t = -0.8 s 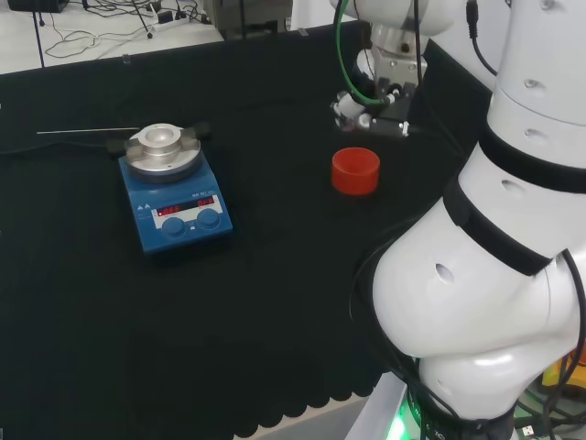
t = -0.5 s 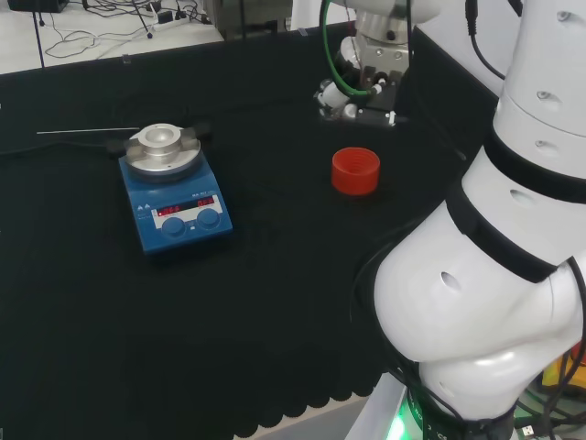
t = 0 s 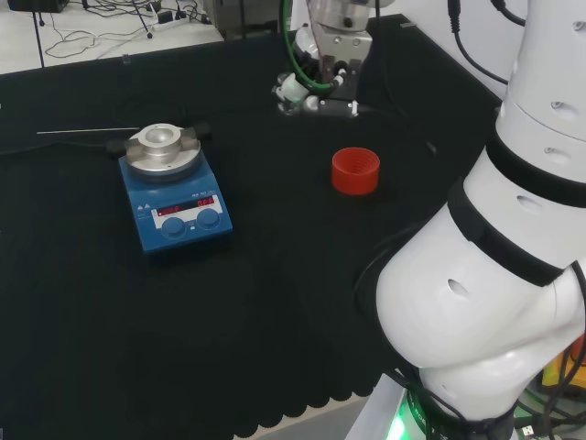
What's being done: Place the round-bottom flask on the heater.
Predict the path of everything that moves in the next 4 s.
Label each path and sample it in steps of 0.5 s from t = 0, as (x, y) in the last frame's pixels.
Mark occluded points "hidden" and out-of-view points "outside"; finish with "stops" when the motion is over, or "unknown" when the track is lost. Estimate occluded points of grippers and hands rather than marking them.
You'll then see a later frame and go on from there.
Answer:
clear round-bottom flask: (289, 101) (241, 93) (195, 91) (165, 107) (159, 121) (158, 128) stops
robot's hand: (286, 91) (244, 80) (189, 78) (157, 99) (152, 111) (152, 115) stops

